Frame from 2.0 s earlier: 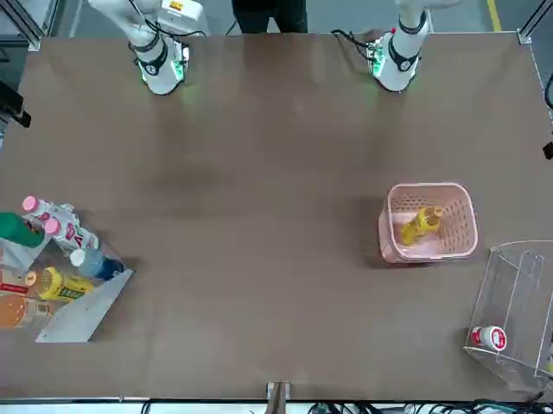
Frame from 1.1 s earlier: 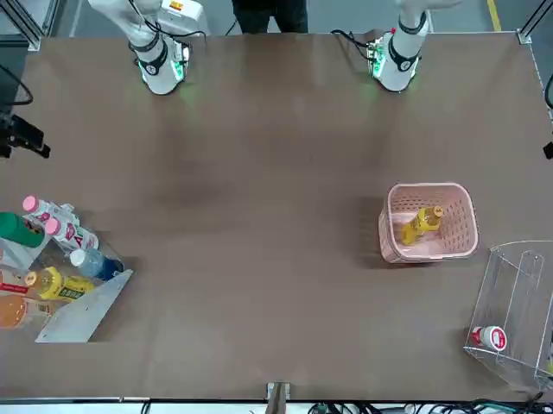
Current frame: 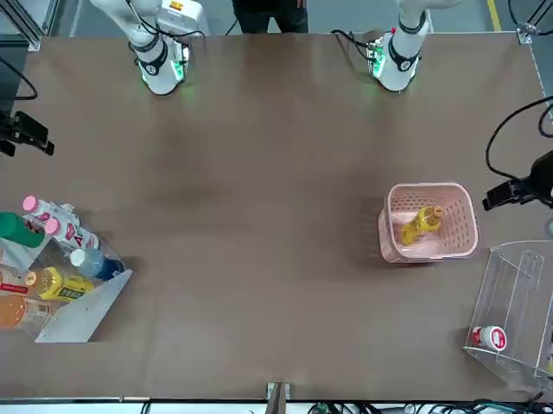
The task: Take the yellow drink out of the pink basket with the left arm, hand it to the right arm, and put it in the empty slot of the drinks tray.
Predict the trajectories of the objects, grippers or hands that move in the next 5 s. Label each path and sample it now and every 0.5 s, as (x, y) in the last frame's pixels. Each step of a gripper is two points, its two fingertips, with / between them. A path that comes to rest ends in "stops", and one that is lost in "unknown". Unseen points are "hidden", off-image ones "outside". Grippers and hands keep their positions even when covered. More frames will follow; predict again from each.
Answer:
left gripper: (51, 154)/(12, 155) (55, 146)/(16, 148) (48, 142)/(8, 143) (45, 137)/(5, 139) (45, 141)/(5, 142) (41, 148)/(1, 147) (44, 148)/(4, 147) (46, 147)/(6, 146) stops
right gripper: (486, 207)/(507, 204) (463, 218)/(482, 216) (451, 218)/(471, 216) (444, 218)/(464, 216) (442, 220)/(460, 218) (437, 222)/(455, 221) (430, 224)/(447, 222) (424, 223)/(443, 220) (424, 221)/(443, 219) (425, 219)/(442, 218) (428, 217)/(437, 218)

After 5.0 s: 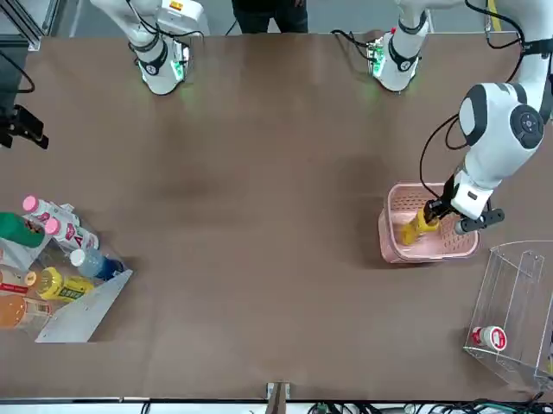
yellow drink bottle: (421, 224) (418, 225) (421, 224) (435, 208) (445, 194) (428, 184) (379, 182) (340, 182) (308, 198) (289, 205) (274, 208)
left gripper: (45, 147)/(10, 146) (45, 147)/(10, 146) (45, 147)/(10, 146) (45, 147)/(10, 146) (45, 147)/(10, 146) (45, 147)/(10, 146) (44, 147)/(9, 146) (41, 154)/(4, 154) stops
right gripper: (428, 217)/(437, 218) (428, 216)/(436, 218) (431, 214)/(440, 215) (447, 196)/(455, 199) (460, 178)/(469, 182) (444, 167)/(454, 170) (389, 167)/(401, 169) (342, 166)/(354, 169) (304, 182)/(315, 184) (283, 190)/(295, 190) (268, 194)/(280, 193)

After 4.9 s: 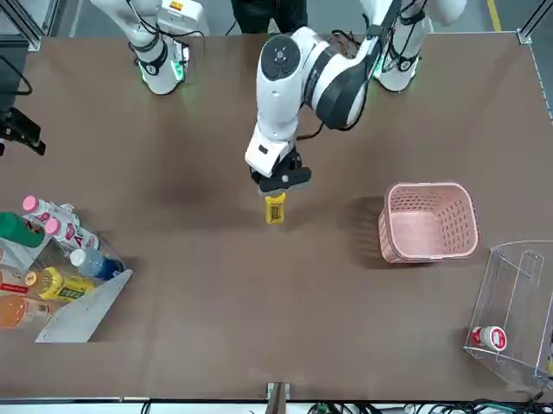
yellow drink bottle: (275, 205) (272, 220) (270, 226) stops
left gripper: (42, 154)/(2, 154) (47, 154)/(7, 156) (48, 157)/(8, 159) (49, 160)/(10, 161) (49, 160)/(10, 162) (90, 166)/(53, 169) (150, 175)/(118, 179) (209, 186)/(180, 189) (258, 202)/(234, 205) (284, 209)/(261, 211) (280, 215)/(259, 216)
right gripper: (269, 191)/(281, 190) (266, 205)/(278, 204) (264, 212)/(276, 211) (262, 217)/(276, 215) (257, 216)/(282, 211) (310, 206)/(339, 199) (396, 189)/(431, 179) (473, 175)/(511, 165) (509, 175)/(541, 170) (521, 172)/(551, 169) (516, 165)/(551, 161)

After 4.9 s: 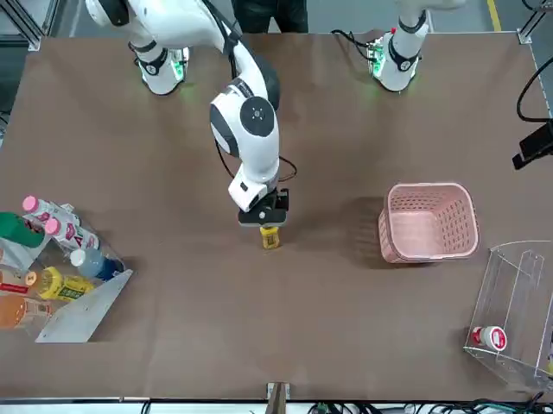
yellow drink bottle: (270, 229) (270, 229) (270, 229) (269, 231) (250, 231) (194, 229) (130, 226) (79, 221) (49, 214) (29, 214) (13, 223)
left gripper: (280, 215)/(258, 216) (279, 215)/(260, 216) (275, 215)/(263, 216) (273, 217)/(262, 218) (251, 216)/(241, 218) (186, 214)/(177, 218) (111, 212)/(104, 219) (53, 207)/(46, 217) (20, 199)/(13, 209) outside outside
right gripper: (517, 167)/(551, 164) (511, 155)/(551, 152) (509, 147)/(551, 143) (525, 120)/(551, 122) (525, 120)/(551, 120) (521, 126)/(551, 124) (517, 132)/(551, 127) stops

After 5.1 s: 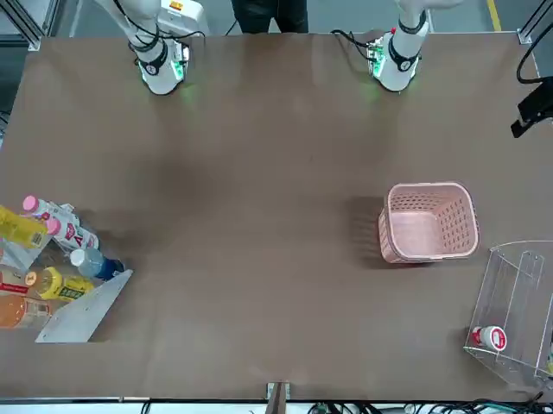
yellow drink bottle: (10, 225) (10, 249) (14, 254) (20, 254) (28, 253) (32, 255) (35, 257) stops
left gripper: outside outside outside outside (4, 239)/(2, 251) (5, 241)/(3, 253) (9, 243)/(6, 256) (12, 243)/(9, 258) (13, 233)/(8, 254) (26, 208)/(7, 217) (40, 184)/(6, 181)

